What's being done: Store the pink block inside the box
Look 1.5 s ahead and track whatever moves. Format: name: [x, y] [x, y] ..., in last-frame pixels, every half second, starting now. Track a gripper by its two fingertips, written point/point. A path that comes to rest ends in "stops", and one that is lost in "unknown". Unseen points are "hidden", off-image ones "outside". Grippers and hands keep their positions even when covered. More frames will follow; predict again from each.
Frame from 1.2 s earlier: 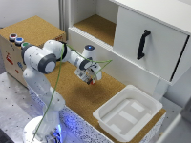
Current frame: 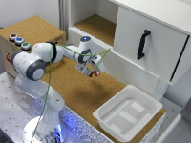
pink block: [96, 73] [102, 71] [109, 75] [113, 80]
gripper: [98, 70]/[95, 69] [103, 67]/[100, 66] [110, 70]/[106, 69] [116, 80]/[113, 79]

